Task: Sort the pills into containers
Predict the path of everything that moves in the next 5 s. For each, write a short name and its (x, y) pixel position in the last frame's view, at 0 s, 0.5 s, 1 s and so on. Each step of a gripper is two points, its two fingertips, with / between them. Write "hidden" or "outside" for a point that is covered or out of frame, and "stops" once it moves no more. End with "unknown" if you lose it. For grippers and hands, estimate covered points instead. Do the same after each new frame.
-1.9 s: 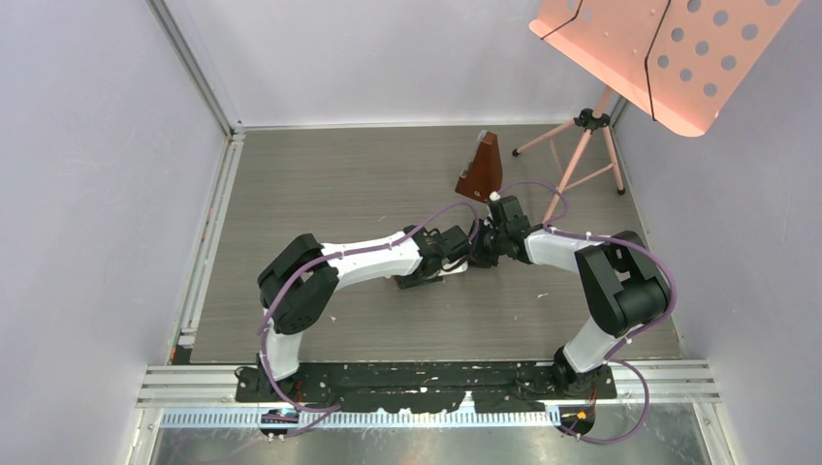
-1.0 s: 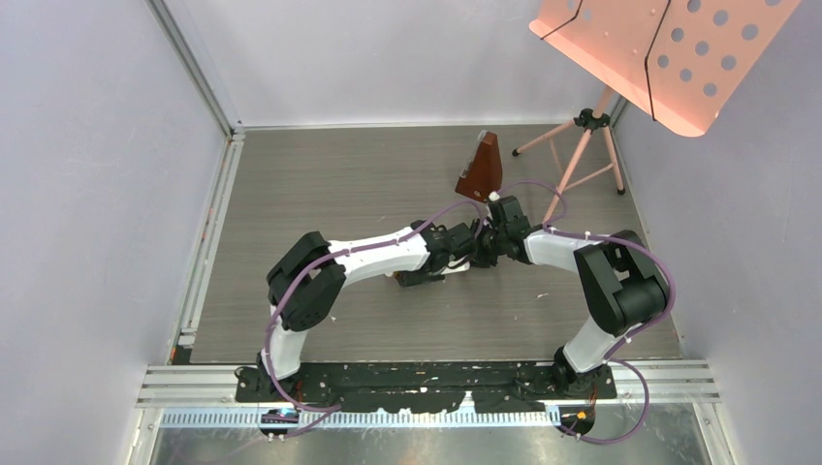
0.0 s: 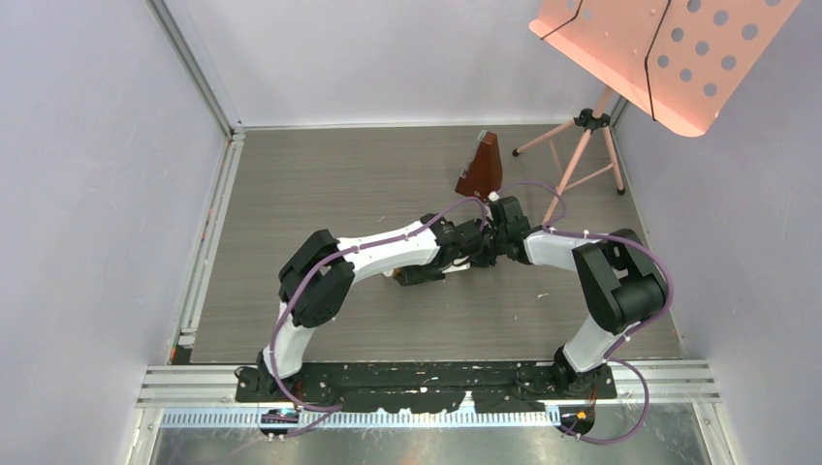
robot's right gripper: (453, 260)/(459, 263) (462, 260)/(466, 262) (477, 264)/(481, 267) stops

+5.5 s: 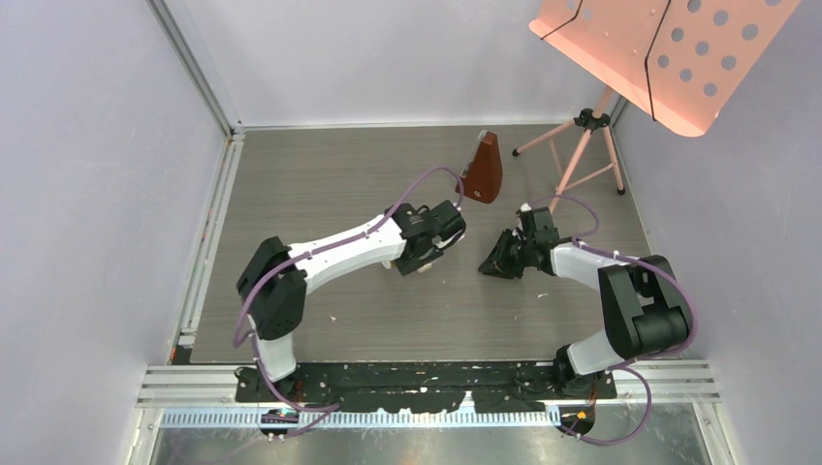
white-capped pill bottle: hidden hidden hidden (417, 231) (435, 232) (438, 231) (436, 230) (434, 230) (452, 264) (447, 268) hidden
robot's left gripper: (389, 244)/(399, 262) (383, 235)/(397, 251) (382, 228)/(398, 243) (415, 228)/(426, 249) (439, 235)/(445, 257) (441, 236)/(447, 257) (441, 239)/(447, 258) (433, 228)/(447, 259) (370, 230)/(403, 248) (325, 231)/(365, 236) (341, 236)/(379, 243)
robot's right gripper: (481, 269)/(486, 272) (485, 273)/(490, 276) (488, 266)/(497, 271) (473, 239)/(489, 242) (454, 247)/(469, 229) (433, 233)/(457, 214) (422, 236)/(442, 222) (423, 236)/(442, 226) (442, 254)/(463, 246) (436, 267)/(455, 256) (423, 278)/(440, 266)

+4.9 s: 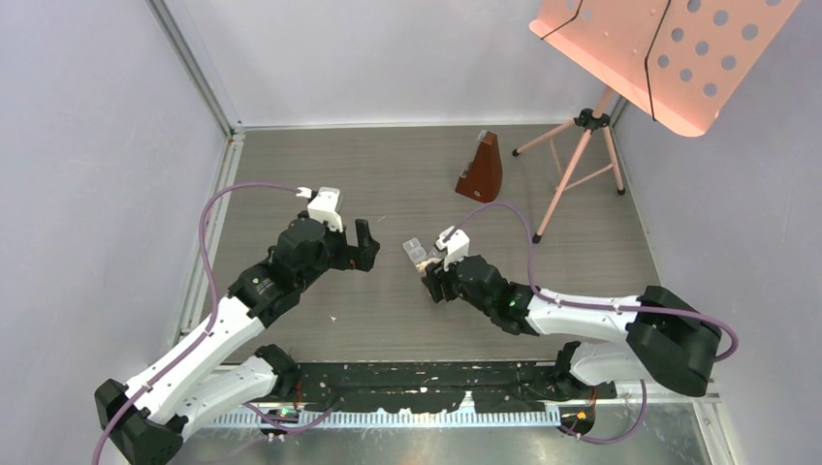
robot's left gripper: (339, 236)/(378, 243) (346, 238)/(383, 245) (360, 245)/(393, 249) (380, 258)/(409, 256) (400, 265)/(419, 258) (410, 267)/(426, 257) (415, 272)/(427, 263) (417, 275)/(426, 270) (419, 281)/(427, 276) stops
robot's right gripper: (424, 277)/(441, 265) (418, 283)/(440, 268) (421, 296)/(446, 272) (443, 270)/(462, 265) (442, 274)/(457, 276) (438, 272)/(452, 276) (438, 272)/(448, 276) stops

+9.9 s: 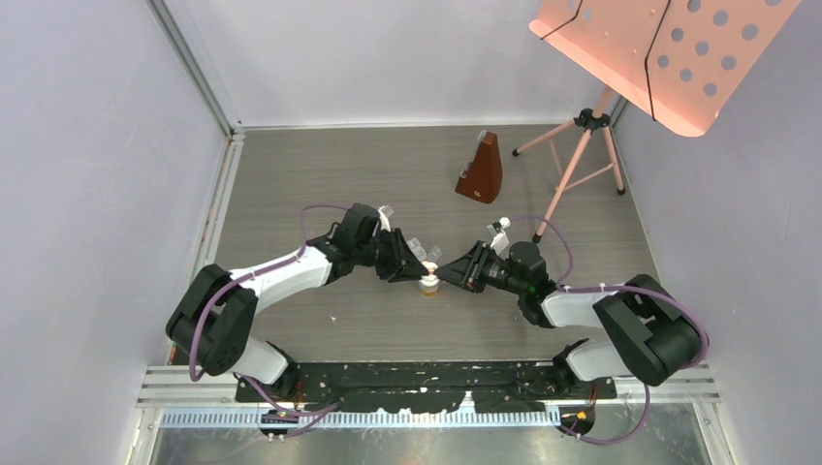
robot's left gripper: (422, 278)/(427, 274) (421, 277)/(427, 274) (420, 273)/(428, 270) (397, 272)/(421, 263) (337, 254)/(374, 250) (296, 279)/(333, 274) (292, 290)/(329, 284) (294, 292)/(331, 286) (298, 294)/(335, 288) (302, 293)/(339, 288) (309, 291)/(346, 286)
robot's right gripper: (435, 274)/(437, 277) (435, 272)/(437, 274) (434, 270)/(439, 272) (433, 259)/(453, 262) (430, 280)/(460, 276) (425, 297)/(453, 297) (414, 299)/(435, 300) (424, 291)/(441, 295) (439, 273)/(454, 278) (459, 259)/(474, 266) (465, 251)/(480, 258)

